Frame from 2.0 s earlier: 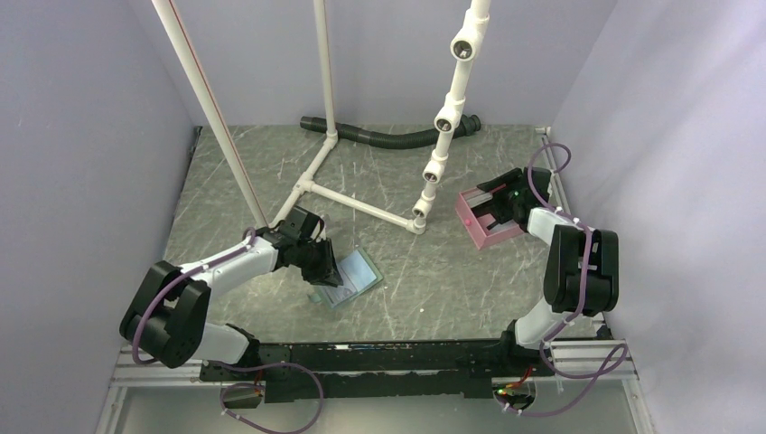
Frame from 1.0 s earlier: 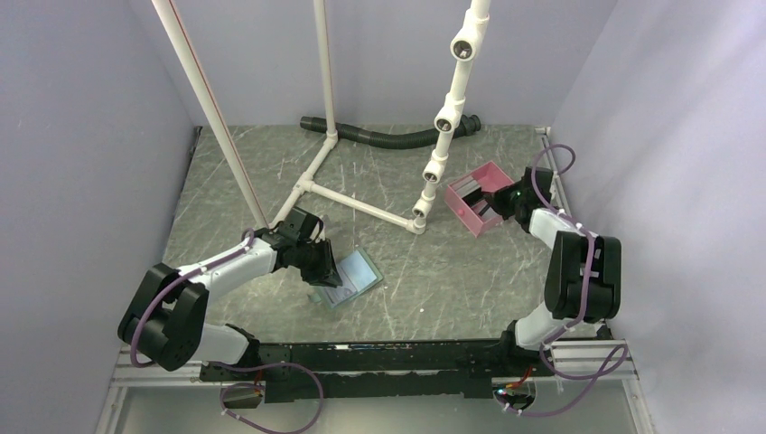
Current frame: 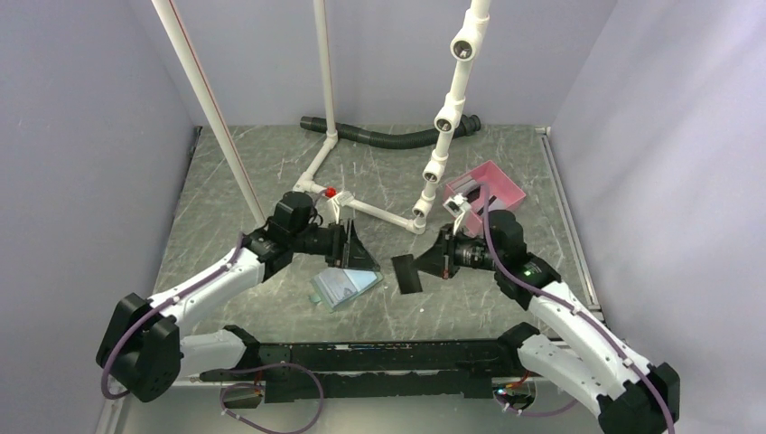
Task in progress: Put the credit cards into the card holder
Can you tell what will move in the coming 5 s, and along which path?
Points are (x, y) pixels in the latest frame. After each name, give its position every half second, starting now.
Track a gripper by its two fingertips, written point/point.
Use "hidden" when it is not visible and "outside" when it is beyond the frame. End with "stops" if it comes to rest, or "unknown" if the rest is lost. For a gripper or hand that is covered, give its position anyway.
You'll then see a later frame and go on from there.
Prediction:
black credit card: (407, 273) (379, 283) (376, 275) (375, 258) (355, 261) (350, 265) (350, 268) (351, 271) (352, 273) (347, 276) (347, 279)
robot's left gripper: (370, 266)/(379, 267) (375, 274)/(375, 274) (359, 259)/(368, 259) (337, 274)/(337, 274) (338, 287)/(338, 287) (332, 289)/(332, 289) (332, 289)/(332, 289) (332, 289)/(332, 289) (332, 289)/(332, 289) (329, 291)/(329, 291) (313, 295)/(313, 295)
robot's right gripper: (412, 263)/(412, 263) (380, 272)/(380, 269) (376, 268)/(376, 268) (376, 257)/(376, 257) (353, 254)/(353, 254) (348, 258)/(348, 258) (351, 261)/(351, 261) (351, 267)/(351, 267) (352, 271)/(352, 271) (347, 272)/(348, 272) (350, 280)/(356, 279)

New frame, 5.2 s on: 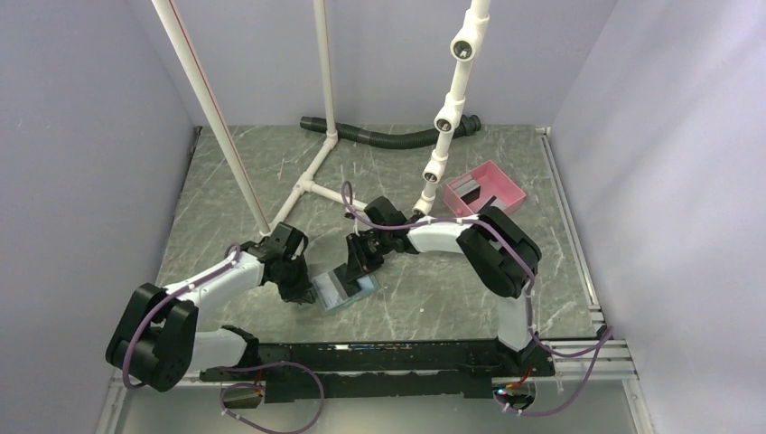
black credit card: (347, 281) (346, 283) (340, 288) (339, 290) (339, 291) (341, 291) (341, 294) (341, 294) (341, 292) (330, 296) hidden
green card holder: (345, 285) (344, 286) (347, 288) (347, 288) (348, 288) (351, 289) (352, 291) (352, 291) (352, 290) (341, 293) (328, 298)
robot's left gripper: (313, 300)/(313, 300) (314, 299)/(314, 299) (318, 299)/(318, 299) (321, 299)/(321, 299) (326, 300)/(326, 300) (317, 302)/(318, 302) (323, 302)/(323, 302) (324, 303)/(324, 303) (310, 292)/(327, 287) (308, 307)/(317, 304) (301, 305)/(311, 300)
robot's right gripper: (345, 281)/(349, 280) (337, 284)/(347, 282) (328, 290)/(342, 287) (328, 293)/(346, 288) (327, 287)/(340, 288) (333, 295)/(354, 287) (336, 297)/(352, 290) (330, 298)/(348, 291) (361, 277)/(387, 267) (351, 291)/(371, 283) (326, 297)/(339, 290)

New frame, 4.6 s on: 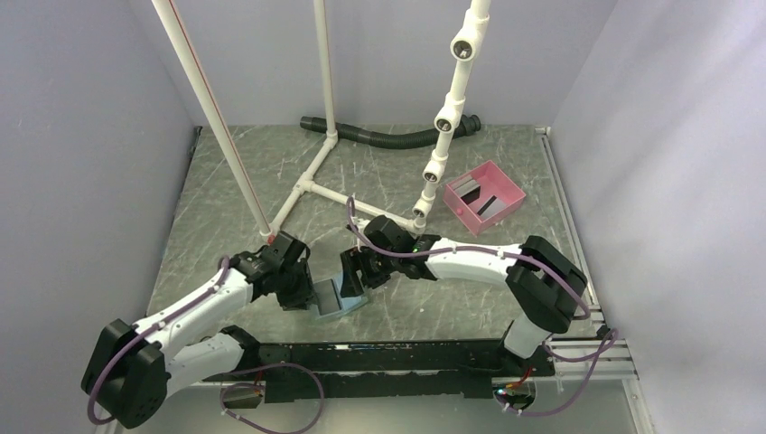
green card holder: (336, 295) (324, 299) (320, 300) (319, 300) stops
robot's left gripper: (307, 306)/(318, 301) (297, 304)/(307, 299) (295, 305)/(301, 301) (293, 306)/(298, 303) (291, 303)/(298, 299) (292, 302)/(295, 300) (297, 296)/(297, 296) (306, 296)/(306, 296) (309, 295)/(309, 295) (317, 296)/(317, 296) (295, 289)/(308, 284)
robot's right gripper: (342, 294)/(359, 285) (317, 299)/(331, 291) (317, 301)/(323, 298) (318, 301)/(322, 299) stops

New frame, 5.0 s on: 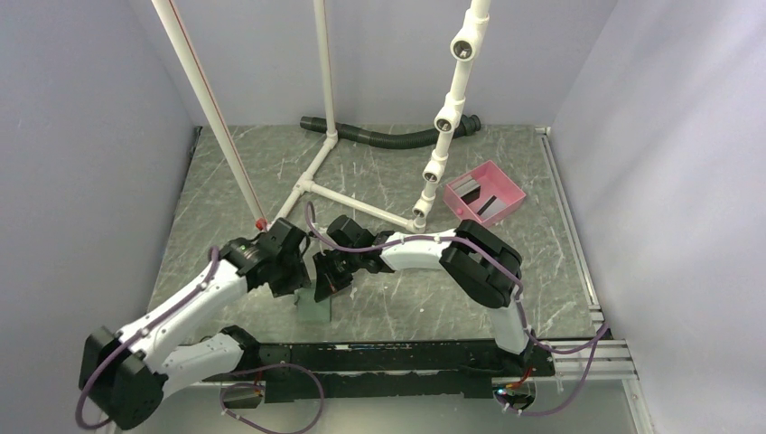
green card holder: (314, 301) (314, 301) (323, 294) (330, 290) stops
robot's left gripper: (294, 290)/(308, 284) (295, 300)/(298, 299) (318, 290)/(318, 290) (315, 293)/(325, 288) (304, 291)/(311, 288) (306, 290)/(310, 288) (308, 287)/(312, 285) (308, 288)/(311, 287) (308, 288)/(310, 287) (308, 289)/(310, 288) (316, 287)/(316, 287)
robot's right gripper: (316, 300)/(317, 300) (317, 299)/(318, 298) (326, 292)/(327, 292) (331, 283)/(332, 282) stops

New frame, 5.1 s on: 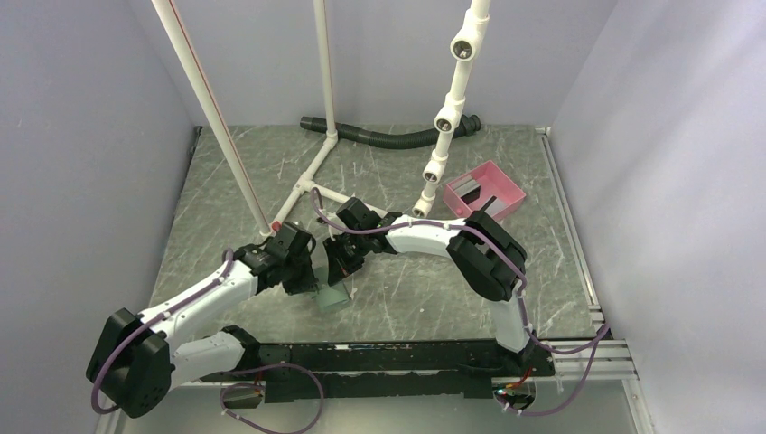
robot's left gripper: (317, 287)/(317, 287) (319, 285)/(319, 285) (317, 286)/(317, 286) (316, 286)/(316, 286) (318, 285)/(318, 285) (318, 284)/(318, 284) (320, 280)/(320, 280) (319, 280)/(319, 280) (310, 259)/(311, 259) (324, 271)/(324, 271) (319, 274)/(319, 274)
robot's right gripper: (329, 284)/(330, 284) (327, 285)/(328, 284) (330, 283)/(336, 280) (330, 284)/(334, 282) (328, 284)/(332, 282) (328, 285)/(332, 282) (327, 285)/(332, 283) (325, 286)/(330, 283) (320, 287)/(330, 283) (319, 287)/(330, 286) (313, 284)/(322, 283)

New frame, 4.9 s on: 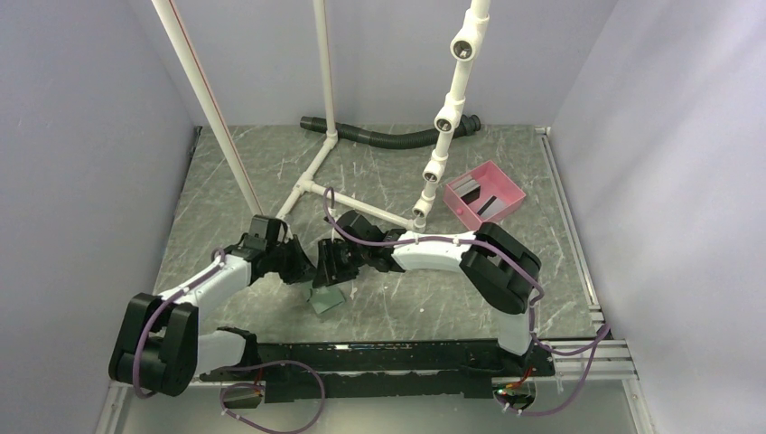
green card holder: (324, 293) (323, 293) (323, 293) (323, 293) (323, 292) (323, 290) (321, 285) (319, 282) stops
robot's right gripper: (314, 285)/(325, 283) (305, 287)/(312, 285) (305, 294)/(311, 292) (309, 293)/(310, 292) (313, 290)/(313, 290) (311, 286)/(311, 286) (319, 286)/(319, 286) (326, 282)/(326, 282) (344, 265)/(344, 265) (338, 279)/(338, 279) (334, 276)/(334, 275)

